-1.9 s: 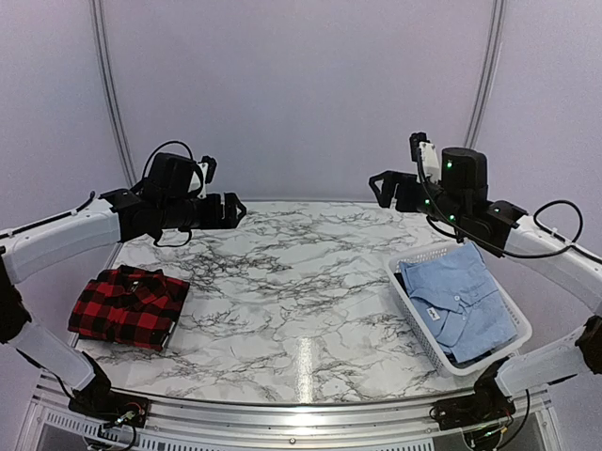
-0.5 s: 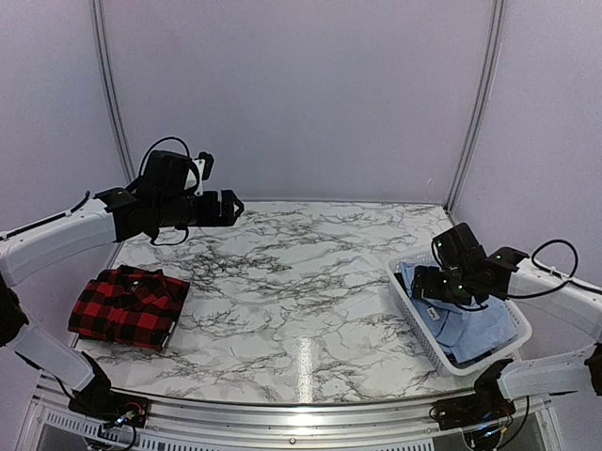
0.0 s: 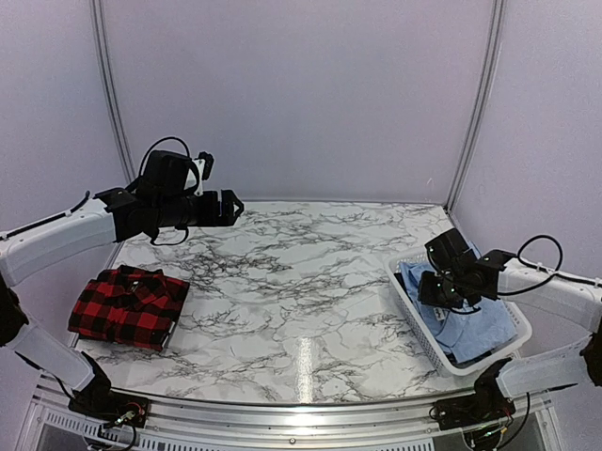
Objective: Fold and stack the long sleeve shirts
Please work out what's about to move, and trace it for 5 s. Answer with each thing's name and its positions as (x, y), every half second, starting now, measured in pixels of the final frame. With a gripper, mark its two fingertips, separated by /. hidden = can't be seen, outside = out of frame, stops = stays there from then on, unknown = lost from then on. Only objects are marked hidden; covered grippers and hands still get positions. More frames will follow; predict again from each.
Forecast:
light blue shirt: (459, 302) (442, 282) (325, 202) (271, 213) (275, 254) (274, 260) (274, 260) (274, 260) (274, 260) (274, 260) (279, 263)
white plastic basket: (456, 310) (456, 310) (455, 309) (454, 309) (454, 309) (456, 309) (470, 305) (472, 302) stops
robot's left gripper: (208, 209)/(242, 207) (208, 209)/(241, 207) (198, 200)/(232, 196) (179, 196)/(214, 191) (193, 211)/(227, 208) (209, 231)/(242, 230) (209, 249)/(242, 251) (207, 261)/(239, 264) (218, 260)/(239, 262) (234, 254)/(234, 254) (223, 253)/(247, 256)
robot's right gripper: (422, 293)/(431, 295) (424, 219)/(424, 219) (317, 53)/(317, 53) (317, 81)/(317, 82) (348, 205)/(373, 215) (324, 283)/(355, 283) (349, 279)/(382, 281) (338, 264)/(372, 262) (280, 259)/(314, 250) (286, 264)/(302, 259) (308, 280)/(308, 280)

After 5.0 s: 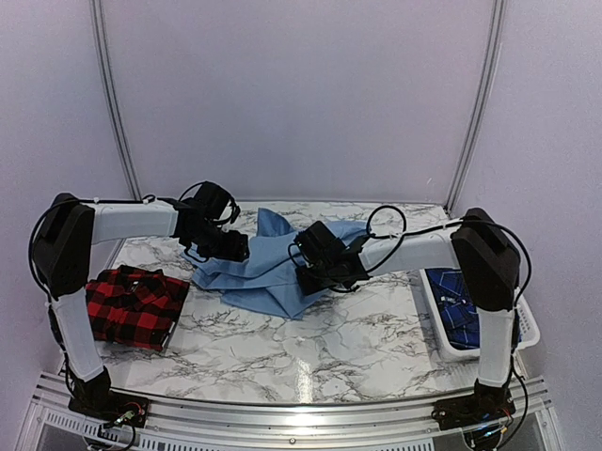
light blue shirt: (278, 263) (282, 265) (281, 265) (271, 255) (266, 253) (273, 266) (276, 270) (276, 269) (268, 235) (267, 214) (276, 233)
robot's left gripper: (223, 253)/(247, 256) (230, 262)/(248, 264) (242, 256)/(242, 256) (225, 191)/(225, 191) (224, 190)/(224, 190) (216, 239)/(218, 239) (242, 271)/(269, 274) (246, 253)/(251, 254) (202, 157)/(202, 157) (114, 41)/(114, 41) (152, 115)/(152, 115)
robot's right gripper: (308, 280)/(308, 280) (315, 281)/(315, 281) (316, 279)/(316, 279) (318, 240)/(318, 240) (328, 222)/(328, 222) (344, 249)/(344, 249) (344, 252)/(344, 252) (344, 252)/(344, 252) (354, 215)/(354, 215) (393, 114)/(393, 114) (378, 133)/(398, 131)

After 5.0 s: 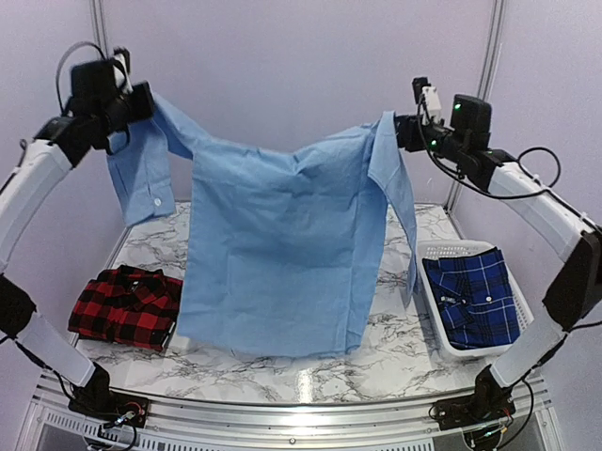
light blue shirt: (275, 230) (291, 275) (300, 299) (281, 293) (263, 287) stops
robot's left gripper: (145, 96)/(145, 96) (171, 222)/(184, 219) (241, 228)/(253, 225) (243, 254)/(254, 249) (198, 246)/(208, 239) (214, 232)/(224, 226) (232, 231)/(243, 226) (260, 260)/(273, 257) (319, 299)/(334, 300) (344, 327)/(361, 332) (347, 333)/(364, 339)
robot's right gripper: (383, 123)/(400, 121) (365, 197)/(394, 194) (343, 240)/(371, 237) (346, 251)/(374, 248) (348, 251)/(373, 249) (346, 265)/(357, 264) (376, 252)/(385, 253) (400, 234)/(409, 237) (388, 227)/(408, 230) (382, 197)/(406, 200) (365, 241)/(387, 241)

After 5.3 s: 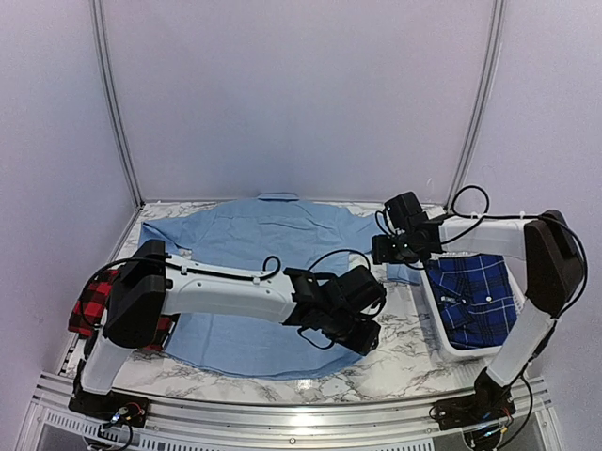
light blue shirt: (263, 283) (263, 283) (263, 283) (263, 283) (262, 283) (262, 282) (262, 282) (268, 285) (284, 296) (285, 298) (280, 295)
robot's left gripper: (359, 339)/(376, 346) (355, 342)/(365, 348) (359, 350)/(367, 355) (330, 335)/(330, 335) (322, 334)/(322, 334) (324, 335)/(324, 335) (328, 337)/(328, 337) (373, 334)/(373, 334) (407, 343)/(407, 343) (380, 353)/(380, 353) (341, 338)/(341, 338)
robot's right gripper: (372, 254)/(394, 254) (370, 256)/(392, 255) (372, 259)/(393, 258) (377, 269)/(397, 268) (382, 272)/(400, 272) (387, 270)/(387, 270) (379, 221)/(379, 221) (404, 174)/(404, 174) (446, 152)/(446, 152) (393, 137)/(393, 137) (310, 139)/(310, 139)

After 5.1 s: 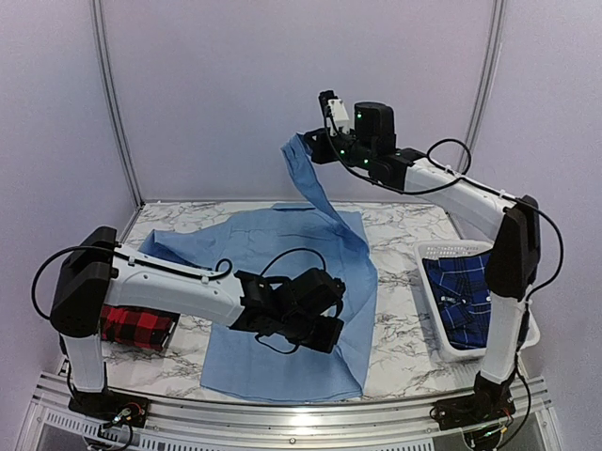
light blue shirt: (279, 295) (276, 295) (273, 295) (265, 297) (258, 300) (256, 301) (256, 304) (256, 307) stops
robot's left gripper: (336, 339)/(336, 339) (329, 339)/(329, 339) (314, 353)/(314, 353) (304, 363)/(304, 363) (291, 375)/(291, 375) (288, 378)/(288, 378) (282, 380)/(292, 385) (266, 339)/(284, 344) (244, 298)/(263, 299) (262, 291)/(275, 288) (272, 281)/(285, 273)
robot's right gripper: (304, 138)/(304, 138) (285, 132)/(285, 132) (287, 139)/(287, 139) (272, 135)/(272, 135) (268, 124)/(268, 124) (267, 126)/(267, 126) (279, 153)/(279, 153) (318, 208)/(318, 208) (328, 327)/(349, 319) (338, 311)/(357, 306) (337, 330)/(349, 327)

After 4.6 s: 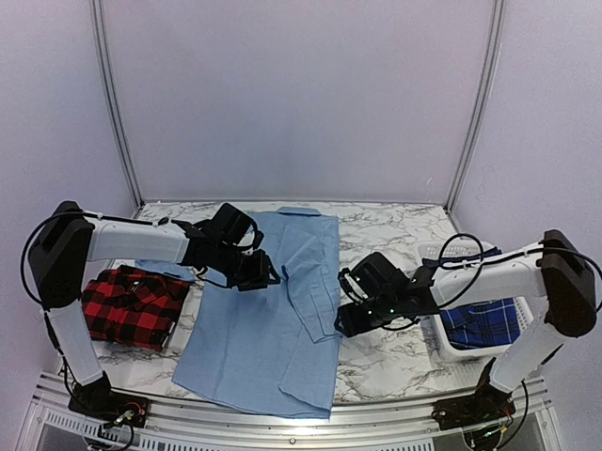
robot's left gripper: (267, 285)/(279, 281) (270, 282)/(285, 271) (273, 282)/(286, 261) (275, 282)/(287, 256) (286, 289)/(296, 260) (293, 280)/(302, 251) (277, 270)/(289, 243) (265, 266)/(281, 241) (264, 274)/(283, 252) (256, 281)/(280, 264) (254, 281)/(280, 265)
robot's right gripper: (336, 325)/(354, 319) (341, 329)/(346, 328) (344, 318)/(344, 318) (344, 313)/(344, 313) (346, 305)/(346, 305) (346, 303)/(346, 303) (347, 306)/(347, 306) (337, 322)/(337, 322) (333, 344)/(333, 344) (327, 363)/(327, 363) (326, 380)/(326, 380)

